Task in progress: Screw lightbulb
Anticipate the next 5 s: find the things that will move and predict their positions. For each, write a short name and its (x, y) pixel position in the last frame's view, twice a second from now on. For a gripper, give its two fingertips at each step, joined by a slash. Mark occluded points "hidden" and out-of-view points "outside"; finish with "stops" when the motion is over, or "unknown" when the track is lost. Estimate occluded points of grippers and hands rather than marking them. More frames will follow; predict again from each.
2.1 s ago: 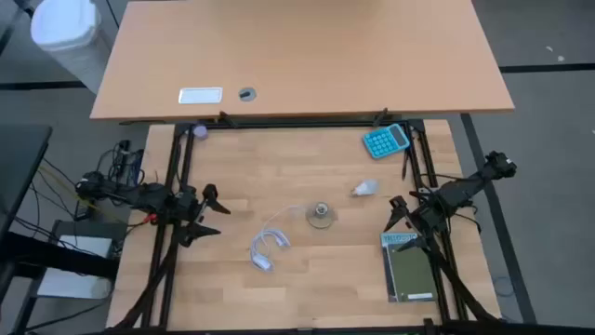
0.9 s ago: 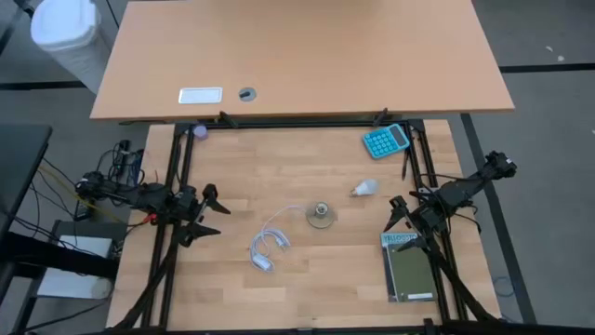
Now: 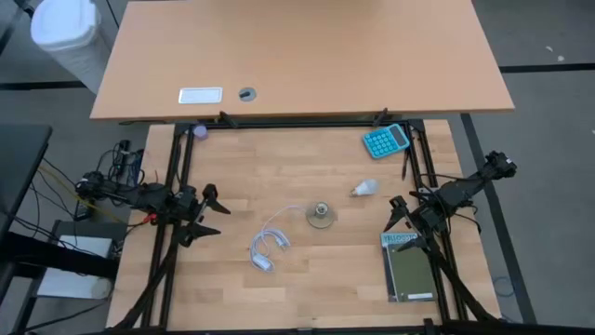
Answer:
robot's left gripper: (229, 214)/(219, 233) (229, 214)/(219, 233) (229, 214)/(219, 233) (230, 197)/(226, 218) (227, 193)/(223, 214) (222, 185)/(217, 205) (219, 170)/(219, 186) (228, 164)/(231, 183) (273, 181)/(279, 201) (295, 190)/(298, 204) (291, 190)/(295, 204)
robot's right gripper: (397, 250)/(384, 232) (397, 250)/(384, 231) (397, 250)/(384, 231) (415, 238)/(399, 217) (439, 221)/(420, 200) (435, 220)/(418, 198) (431, 225)/(415, 203) (395, 197)/(390, 175) (374, 182)/(378, 159) (363, 173)/(370, 154) (363, 183)/(368, 166)

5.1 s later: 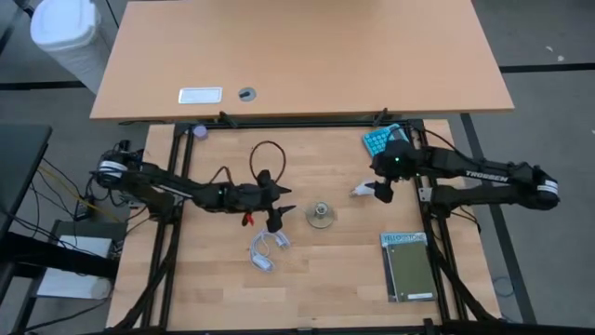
robot's left gripper: (292, 192)/(296, 207) (300, 202)/(303, 220) (303, 205)/(304, 224) (302, 205)/(304, 223) (304, 203)/(307, 221) (316, 206)/(319, 224) (318, 202)/(322, 219) (320, 201)/(324, 215) (320, 204)/(323, 216) stops
robot's right gripper: (365, 185)/(369, 168) (365, 192)/(367, 174) (360, 187)/(365, 170) (370, 193)/(370, 173) (372, 195)/(367, 176) (369, 195)/(365, 177) (366, 194)/(362, 176) (365, 196)/(361, 178) (364, 197)/(362, 179) stops

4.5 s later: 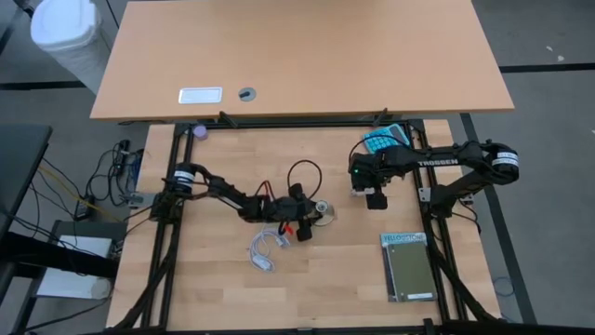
white light bulb: (365, 188) (365, 189) (365, 190) (365, 190) (365, 190) (366, 190) (363, 190) (349, 198) (332, 207) (326, 211) (324, 213)
robot's left gripper: (319, 205)/(322, 217) (319, 207)/(321, 219) (319, 208)/(321, 219) (319, 208)/(321, 220) (319, 208)/(321, 220) (319, 208)/(321, 220) (319, 208)/(322, 220) (321, 210)/(323, 221) (322, 212)/(324, 224) (319, 212)/(320, 227) (313, 219)/(312, 233)
robot's right gripper: (368, 198)/(366, 180) (365, 199)/(365, 181) (365, 193)/(366, 175) (369, 196)/(368, 178) (367, 201)/(363, 182) (366, 201)/(363, 186) (363, 196)/(360, 181) (351, 208)/(347, 192) (342, 210)/(337, 194) (342, 218)/(338, 201) (344, 219)/(339, 202)

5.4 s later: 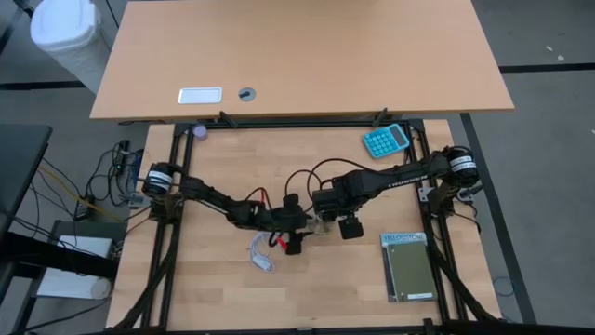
robot's right gripper: (343, 222)/(340, 205) (341, 217)/(338, 200) (340, 219)/(338, 202) (338, 219)/(336, 202) (333, 220)/(332, 203) (332, 220)/(331, 203) stops

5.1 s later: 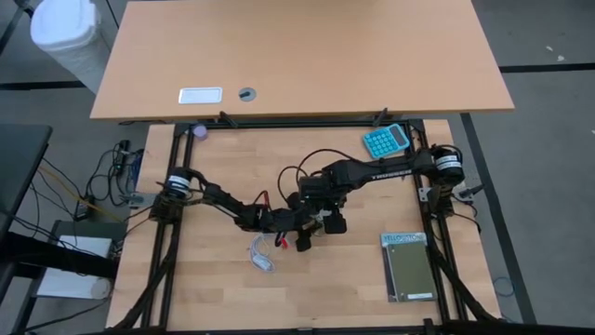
robot's left gripper: (320, 213)/(323, 225) (321, 208)/(324, 221) (322, 207)/(325, 220) (313, 211)/(314, 227) (308, 212)/(310, 224) (310, 213)/(311, 220) stops

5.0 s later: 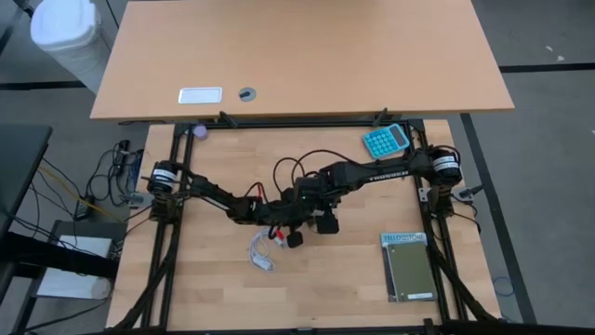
white light bulb: (314, 210) (315, 212) (315, 211) (316, 211) (316, 210) (317, 208) (318, 207) (317, 207) (319, 205) (323, 203) (325, 202)
robot's left gripper: (313, 218)/(313, 219) (313, 215)/(315, 225) (317, 210)/(320, 223) stops
robot's right gripper: (319, 222)/(318, 206) (321, 222)/(319, 205) (321, 221)/(318, 205) (321, 222)/(317, 206) (320, 221)/(316, 204) (322, 218)/(317, 200) (321, 217)/(315, 200) (317, 217)/(310, 200) (318, 211)/(311, 191) (335, 206)/(330, 185) (339, 208)/(336, 188)

